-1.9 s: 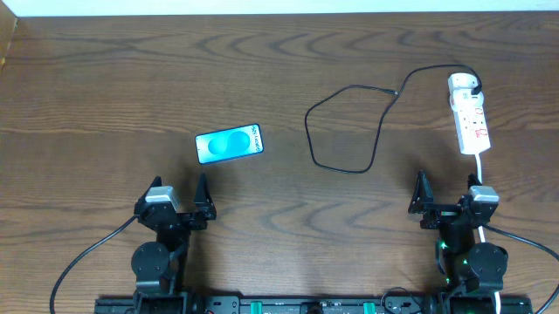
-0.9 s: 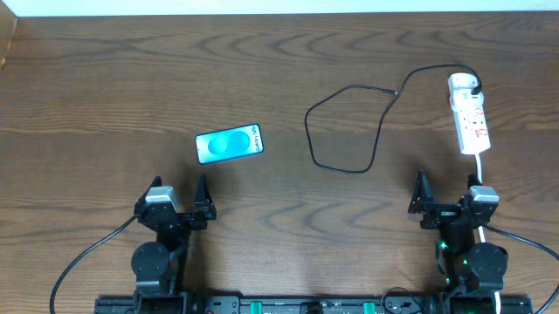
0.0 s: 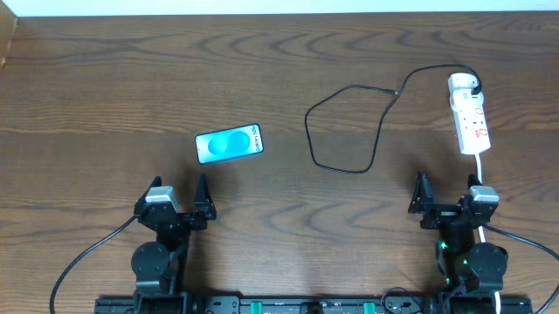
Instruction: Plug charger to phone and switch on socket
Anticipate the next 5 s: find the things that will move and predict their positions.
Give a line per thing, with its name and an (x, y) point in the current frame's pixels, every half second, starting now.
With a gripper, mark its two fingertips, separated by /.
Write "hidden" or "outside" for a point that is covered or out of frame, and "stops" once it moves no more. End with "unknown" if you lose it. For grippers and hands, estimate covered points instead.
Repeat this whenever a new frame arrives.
robot's left gripper: (161, 179)/(202, 176) (161, 179)/(202, 176) (161, 179)/(202, 176) (161, 179)/(202, 176) (161, 179)/(202, 176) (161, 179)/(202, 176) (161, 179)/(202, 176) (161, 179)/(202, 176) (161, 179)/(202, 176) (156, 169)/(196, 164) (173, 130)/(211, 122)

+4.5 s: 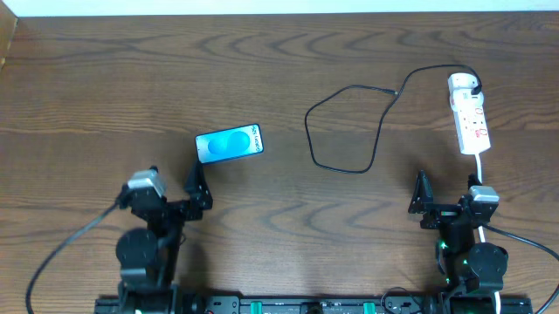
robot's left gripper: (156, 169)/(196, 164) (173, 130)/(211, 122) (172, 115)/(211, 105) (173, 124)/(205, 102) (171, 130)/(198, 99) (168, 110)/(202, 80) (168, 124)/(194, 89) (190, 144)/(198, 105) (211, 157)/(215, 123) (217, 159)/(218, 127) (226, 158)/(225, 125)

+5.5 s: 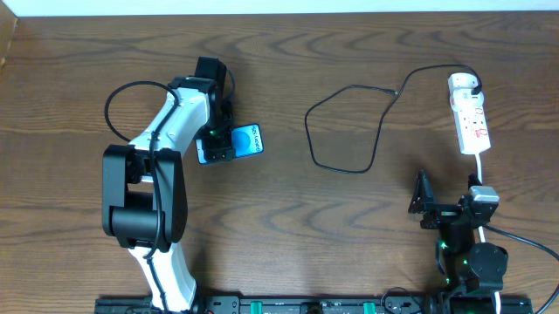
blue-screen smartphone: (229, 144) (229, 144) (229, 144) (230, 144) (233, 144) (242, 142) (260, 143) (272, 144) (276, 142) (283, 132) (292, 120)
robot's left gripper: (227, 158)/(225, 126) (231, 161)/(230, 129) (232, 161)/(231, 129) (235, 157)/(234, 132) (235, 157)/(239, 132) (237, 158)/(251, 135) (255, 157)/(273, 136) (266, 156)/(285, 140) (269, 156)/(289, 142) (272, 135)/(291, 123) (286, 132)/(301, 117)

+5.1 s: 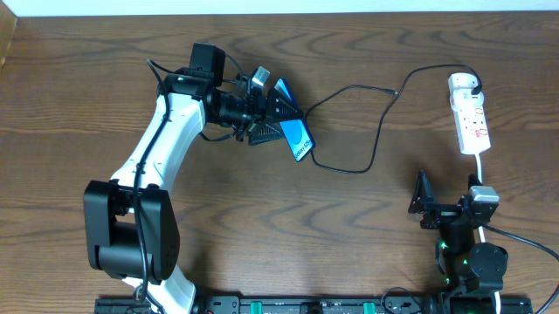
robot's left gripper: (287, 132)/(301, 117) (288, 135)/(302, 117) (291, 134)/(303, 112) (299, 132)/(306, 107) stops
robot's right gripper: (423, 173)/(469, 175) (423, 173)/(469, 175) (423, 173)/(469, 175) (423, 173)/(469, 175) (423, 173)/(469, 175) (423, 173)/(469, 175) (421, 171)/(454, 176) (429, 168)/(452, 178) (438, 161)/(467, 163) (412, 128)/(457, 113) (317, 153)/(359, 130)

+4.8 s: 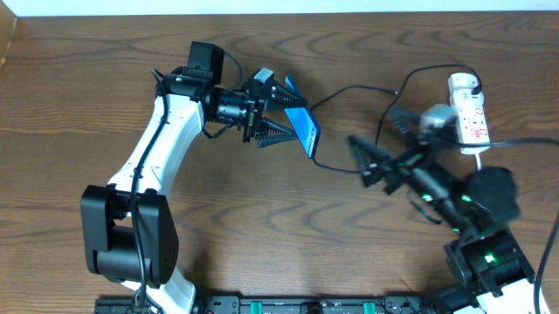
blue-screen smartphone: (302, 116) (302, 116) (302, 116) (301, 116) (300, 119) (302, 122) (356, 105) (390, 99) (363, 103) (351, 106) (327, 114)
robot's left gripper: (299, 132)/(306, 106) (299, 132)/(306, 106) (299, 132)/(306, 106) (299, 132)/(306, 106) (299, 132)/(306, 106) (300, 129)/(305, 109) (283, 101)/(288, 73) (258, 115)/(269, 106) (176, 199)/(219, 185) (225, 141)/(239, 121) (285, 138)/(285, 123)
robot's right gripper: (347, 138)/(385, 113) (306, 150)/(354, 125) (282, 142)/(329, 121) (289, 133)/(315, 122) (298, 126)/(305, 124) (303, 126)/(303, 126) (369, 108)/(369, 108) (400, 101)/(400, 101) (375, 112)/(375, 112) (367, 112)/(367, 112) (345, 119)/(345, 119)

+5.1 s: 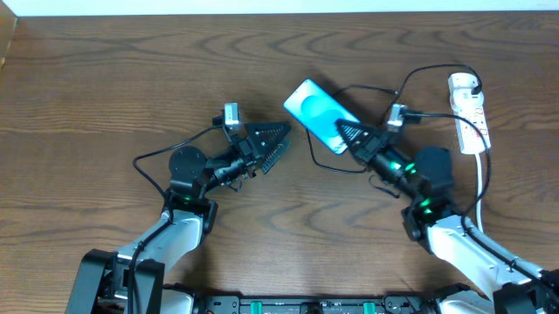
blue-screen smartphone: (321, 116) (304, 123) (296, 128) (293, 130) (288, 133) (286, 133) (285, 146) (271, 146) (271, 151) stops
robot's left gripper: (287, 139)/(288, 124) (289, 135)/(287, 114) (289, 129)/(285, 112) (287, 127)/(285, 115) (286, 125)/(284, 117) (285, 122)/(285, 121) (285, 138)/(285, 137) (269, 136)/(269, 135) (269, 142)/(268, 140) stops
robot's right gripper: (337, 123)/(337, 123) (315, 131)/(315, 131) (311, 136)/(311, 136) (309, 137)/(309, 137) (302, 142)/(302, 142) (299, 142)/(299, 142) (290, 158)/(305, 176) (302, 150)/(323, 165) (317, 144)/(348, 154) (344, 105)/(381, 125) (355, 100)/(374, 117)

